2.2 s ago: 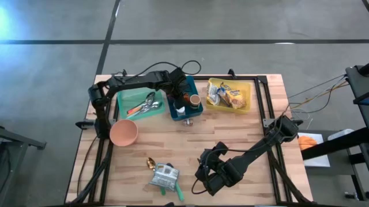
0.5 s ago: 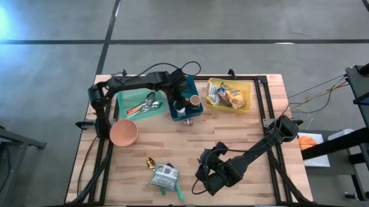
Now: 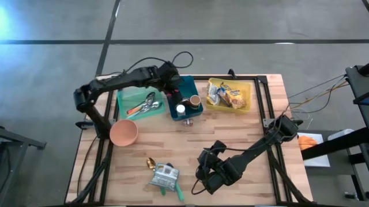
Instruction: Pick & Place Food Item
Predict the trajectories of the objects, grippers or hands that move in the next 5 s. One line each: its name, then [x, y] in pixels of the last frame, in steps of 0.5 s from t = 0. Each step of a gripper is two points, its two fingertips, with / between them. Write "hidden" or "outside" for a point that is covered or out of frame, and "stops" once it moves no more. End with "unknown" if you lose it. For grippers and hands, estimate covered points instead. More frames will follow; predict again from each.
small silver-lidded jar: [188, 122] [188, 122] [188, 122] hidden hidden hidden hidden hidden hidden [192, 133] [189, 131]
robot's left gripper: [178, 90]/[182, 98] [171, 105]/[174, 114] [163, 109]/[164, 119] [154, 108]/[154, 119] [153, 109]/[153, 120] [153, 109]/[153, 120] [153, 109]/[153, 120] [153, 109]/[153, 120] [153, 109]/[153, 119] [154, 110]/[155, 120] [161, 114]/[162, 116]
robot's right gripper: [198, 158]/[204, 149] [198, 155]/[201, 145] [192, 143]/[195, 134] [187, 135]/[189, 125] [188, 131]/[188, 122] [190, 129]/[190, 120] [189, 127]/[189, 118] [189, 129]/[189, 120] [189, 128]/[189, 121] [190, 138]/[190, 132] [189, 141]/[190, 133]

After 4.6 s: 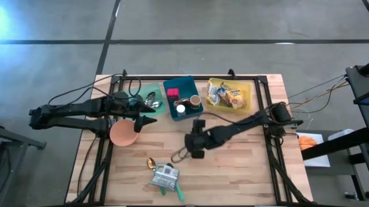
small silver-lidded jar: [192, 133] [188, 131] [183, 128] [181, 127] [181, 127] [181, 127] [180, 127] [175, 123] [169, 109] [167, 96] [169, 95]
robot's left gripper: [155, 111]/[157, 120] [161, 115]/[161, 116] [168, 121]/[170, 123] [178, 127]/[180, 130] [180, 129]/[183, 132] [180, 129]/[182, 132] [180, 131]/[182, 133] [175, 128]/[177, 130] [164, 107]/[167, 112] [163, 96]/[166, 101] [165, 95]/[168, 99]
robot's right gripper: [190, 140]/[191, 133] [188, 140]/[189, 133] [182, 132]/[183, 125] [181, 131]/[182, 124] [180, 130]/[181, 123] [180, 129]/[182, 123] [180, 131]/[182, 124] [180, 137]/[184, 124] [186, 142]/[191, 128] [191, 151]/[197, 137] [192, 154]/[198, 140]

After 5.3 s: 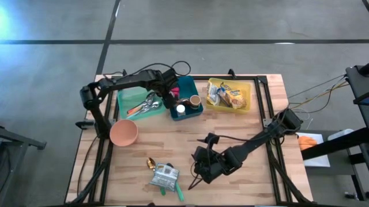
robot's left gripper: [166, 94]/[169, 98] [166, 94]/[169, 98] [166, 96]/[169, 101] [167, 98]/[170, 102] [167, 97]/[170, 102] [168, 98]/[171, 103] [168, 99]/[171, 103] [168, 99]/[170, 104] [166, 102]/[169, 107] [166, 101]/[170, 107] [164, 98]/[169, 108]

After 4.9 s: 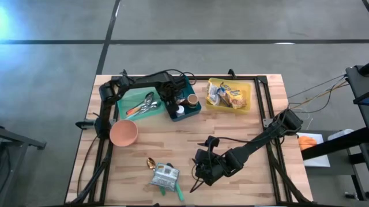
silver-blue snack packet: [165, 177] [165, 177] [165, 177] [165, 177] [165, 177] [165, 177] [164, 177] [163, 177] [166, 172] [174, 162] [184, 146]
gold spoon with green handle: [156, 175] [156, 175] [156, 175] [156, 175] [156, 175] [156, 175] [156, 176] [156, 176] [158, 173] [161, 169] [161, 169]
robot's left gripper: [164, 99]/[169, 108] [162, 94]/[168, 104] [155, 106]/[159, 117] [160, 117]/[161, 130] [153, 116]/[154, 129] stops
robot's right gripper: [193, 159]/[198, 145] [193, 159]/[198, 145] [191, 166]/[196, 152] [187, 167]/[197, 159] [175, 170]/[185, 167] [170, 174]/[178, 172] [172, 171]/[176, 170] [174, 171]/[174, 171] [173, 168]/[173, 168] [177, 158]/[177, 158] [189, 143]/[189, 143]

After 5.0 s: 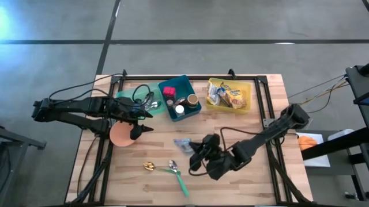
silver-blue snack packet: [184, 146] [205, 123] [217, 103] [230, 91] [238, 94] [243, 94] stops
robot's left gripper: [153, 117]/[153, 129] [153, 117]/[153, 129] [153, 117]/[153, 129] [153, 117]/[153, 129] [153, 117]/[153, 129] [153, 117]/[153, 129] [153, 117]/[153, 129] [153, 117]/[153, 129] [153, 117]/[153, 129] [156, 122]/[160, 127] [154, 141]/[158, 145]
robot's right gripper: [189, 143]/[189, 143] [208, 120]/[208, 120] [224, 98]/[224, 98] [237, 86]/[237, 86] [246, 81]/[247, 81] [249, 80]/[249, 80] [246, 87]/[246, 87] [226, 100]/[226, 100] [209, 129]/[214, 124] [198, 143]/[203, 136] [197, 151]/[202, 144]

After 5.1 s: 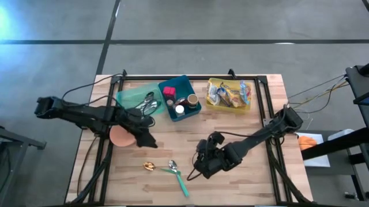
gold spoon with green handle: [161, 169] [161, 169] [161, 169] [161, 169] [161, 169] [161, 168] [160, 167] [160, 166] [156, 157] [152, 152] [149, 150]
silver spoon with green handle: [179, 178] [179, 178] [179, 178] [179, 178] [179, 177] [178, 175] [178, 173] [174, 175] [171, 192] stops
robot's left gripper: [155, 142]/[157, 147] [150, 153]/[149, 165] [155, 160]/[154, 173] [157, 162]/[155, 175] [160, 163]/[156, 177] [160, 165]/[157, 174] [159, 168]/[159, 168] [156, 166]/[156, 166] [154, 158]/[154, 158] [149, 152]/[149, 152] [146, 150]/[146, 150]
robot's right gripper: [197, 151]/[201, 144] [197, 151]/[202, 144] [197, 152]/[202, 144] [199, 157]/[202, 149] [203, 167]/[206, 159] [203, 168]/[206, 159] [203, 169]/[205, 160] [191, 174]/[191, 165] [187, 185]/[186, 176] [176, 190]/[176, 181] [166, 193]/[167, 184]

